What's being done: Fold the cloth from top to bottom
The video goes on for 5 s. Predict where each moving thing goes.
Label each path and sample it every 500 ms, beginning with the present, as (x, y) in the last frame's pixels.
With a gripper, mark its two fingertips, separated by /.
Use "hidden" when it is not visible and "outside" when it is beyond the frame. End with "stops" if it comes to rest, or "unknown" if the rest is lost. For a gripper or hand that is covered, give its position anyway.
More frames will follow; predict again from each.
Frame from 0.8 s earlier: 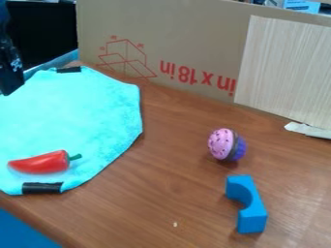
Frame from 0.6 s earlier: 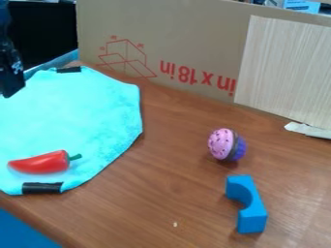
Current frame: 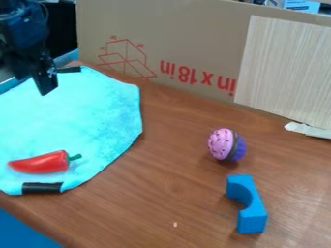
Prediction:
black robot gripper: (50, 91)/(22, 77) (49, 77)/(28, 63) (47, 68)/(31, 54) (54, 64)/(41, 51) (62, 65)/(48, 52) (68, 65)/(54, 53) (70, 64)/(55, 53) (71, 66)/(57, 55) (71, 69)/(57, 56) (72, 70)/(58, 58) (72, 72)/(59, 62)

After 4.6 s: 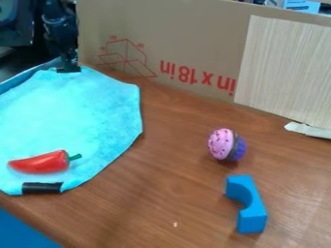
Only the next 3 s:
black robot gripper: (72, 70)/(58, 59) (72, 73)/(59, 63) (71, 75)/(60, 68) (69, 74)/(62, 72) (68, 73)/(63, 72) (71, 71)/(66, 70) (72, 72)/(67, 71)

